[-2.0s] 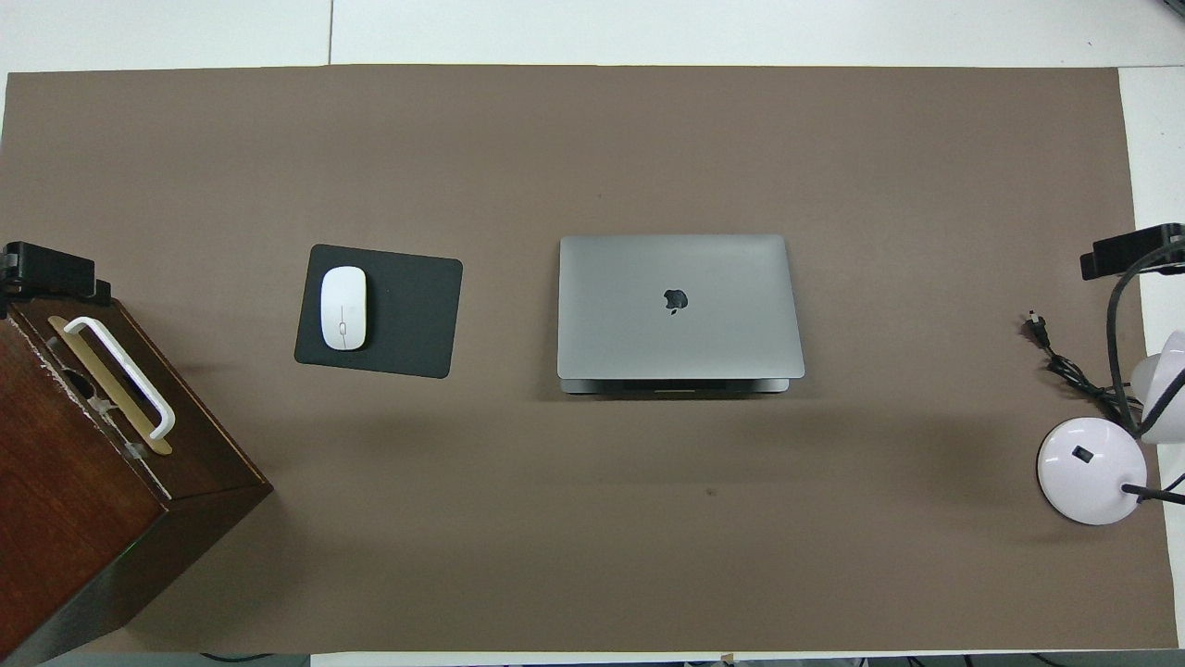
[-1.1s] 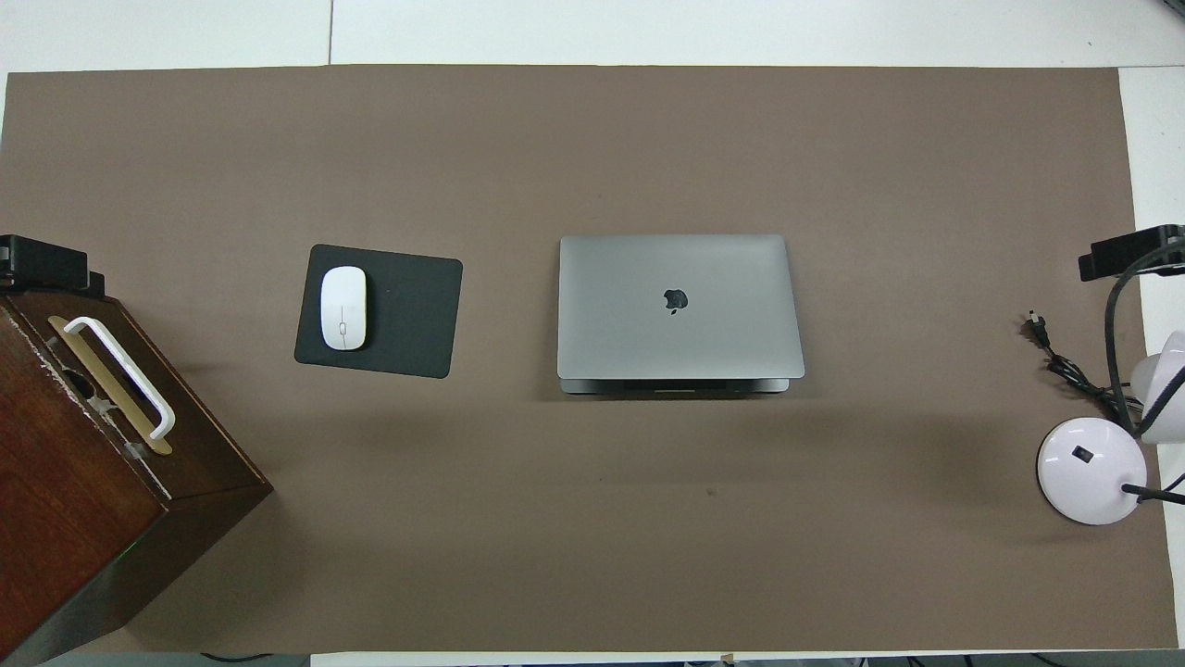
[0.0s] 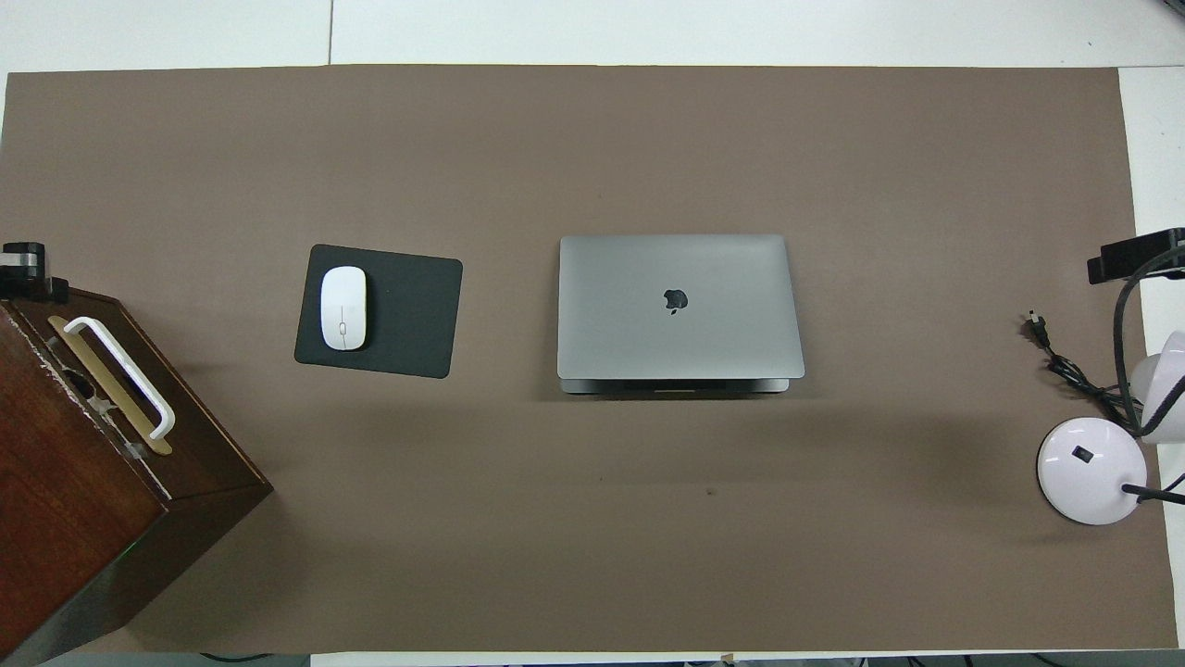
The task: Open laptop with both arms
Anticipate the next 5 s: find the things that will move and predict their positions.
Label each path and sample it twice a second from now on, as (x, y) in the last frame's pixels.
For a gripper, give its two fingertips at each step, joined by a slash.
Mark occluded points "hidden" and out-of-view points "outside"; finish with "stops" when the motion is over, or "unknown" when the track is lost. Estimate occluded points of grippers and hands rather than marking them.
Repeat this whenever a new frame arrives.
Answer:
robot's left gripper: (56, 291)/(55, 291) (63, 279)/(62, 279) (113, 284)/(112, 284) (176, 286)/(175, 286) (258, 287)/(257, 287) (337, 304)/(336, 304) (417, 326)/(416, 326) (463, 354)/(462, 354) (509, 374)/(508, 374) (537, 385)/(537, 384) (554, 383)/(553, 383)
robot's right gripper: outside/(1099, 269) outside/(1099, 265) outside/(1087, 260) (1111, 270)/(1026, 267) (1023, 293)/(953, 269) (940, 303)/(878, 277) (915, 326)/(851, 309) (850, 358)/(793, 345) (771, 398)/(731, 371) (726, 432)/(696, 396) (718, 438)/(688, 398)

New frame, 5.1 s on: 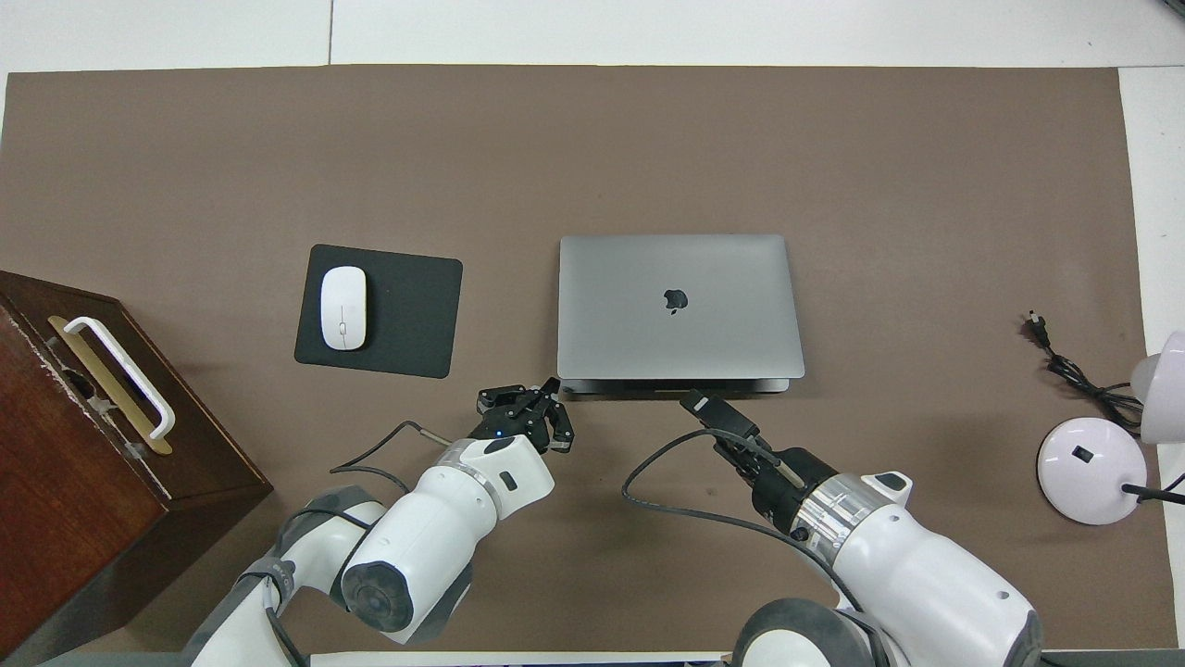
robot's right gripper: (717, 439)/(687, 398) (715, 444)/(683, 402) (705, 432)/(673, 389) (695, 418)/(664, 374) (697, 413)/(665, 369) (698, 408)/(666, 364) (691, 393)/(660, 348) (698, 375)/(668, 329) (691, 366)/(662, 319) (685, 355)/(656, 308) (668, 323)/(640, 273)

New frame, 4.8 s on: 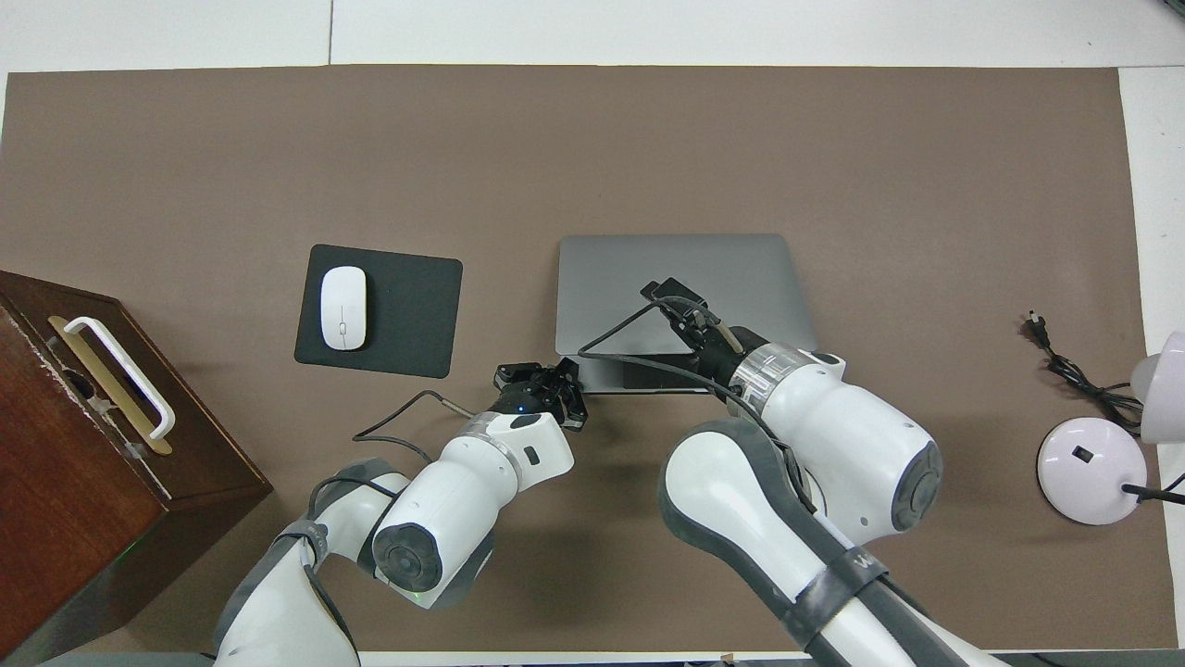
silver laptop: (681, 313) (681, 313) (680, 312) (679, 308) (678, 295) stops
robot's right gripper: (676, 339)/(648, 291) (660, 302)/(633, 250) (657, 273)/(632, 217) (648, 257)/(624, 200) (639, 221)/(615, 161) (661, 181)/(636, 119) (669, 172)/(645, 110) (666, 158)/(639, 95) (618, 180)/(591, 111) (631, 161)/(578, 81) (761, 146)/(685, 85)

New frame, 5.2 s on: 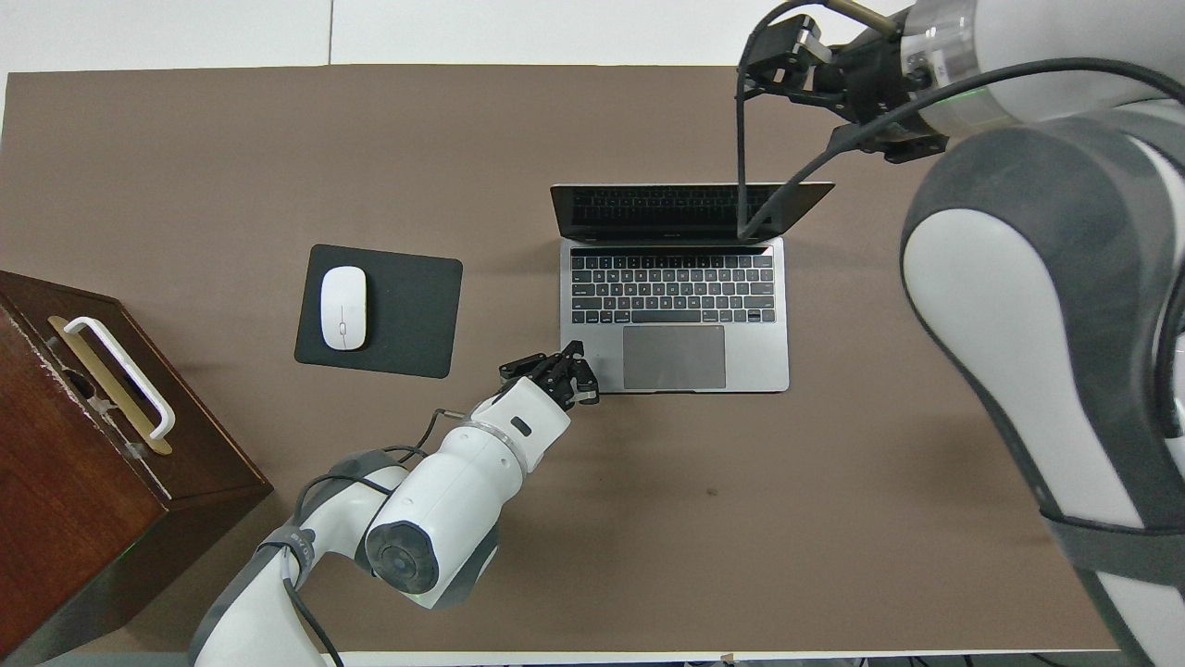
robot's left gripper: (580, 344)/(579, 344) (544, 325)/(543, 325) (494, 301)/(493, 301) (365, 317)/(365, 317) (222, 326)/(221, 326) (158, 333)/(121, 328) (115, 327)/(23, 324) (89, 304)/outside (87, 268)/outside (129, 266)/(36, 270) (124, 287)/(31, 292)
robot's right gripper: (831, 137)/(748, 89) (965, 121)/(866, 107) (1155, 109)/(1036, 124) outside/(1093, 209) (1168, 276)/(1066, 273) (1063, 275)/(964, 281) (1058, 271)/(959, 277) (1066, 269)/(965, 277) (1110, 283)/(1007, 287) (1146, 310)/(1043, 308) (1151, 311)/(1048, 309)

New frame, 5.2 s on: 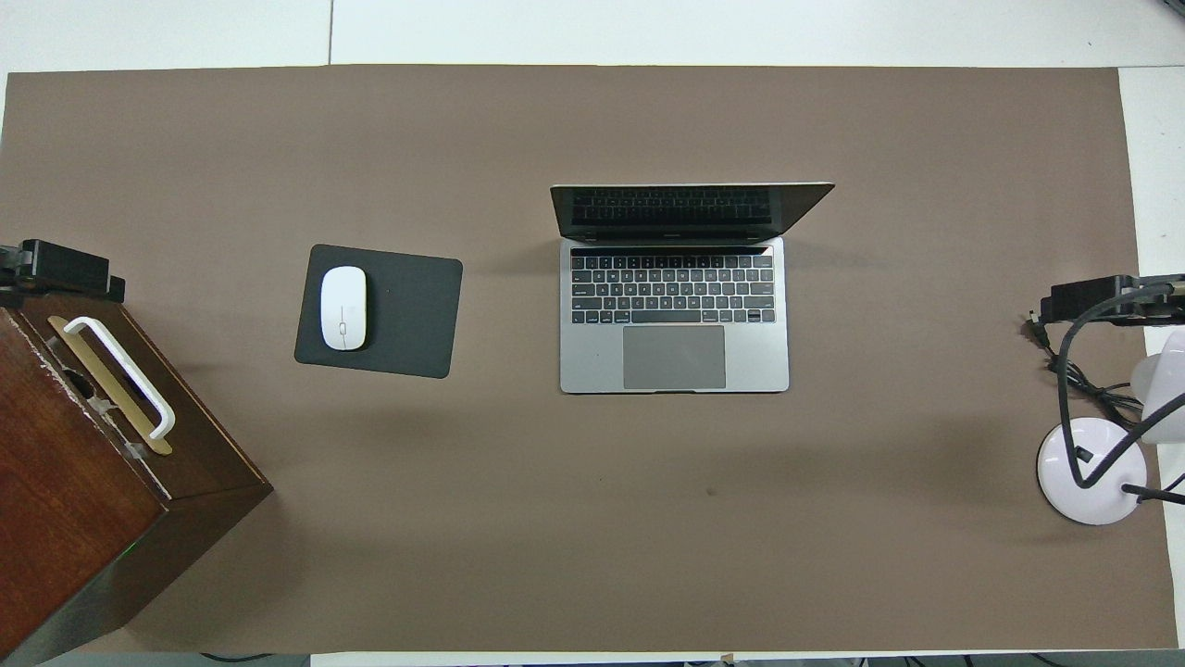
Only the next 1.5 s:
robot's left gripper: (113, 289)/(18, 295) (99, 308)/(1, 314) (102, 323)/(2, 327) (103, 326)/(3, 330)

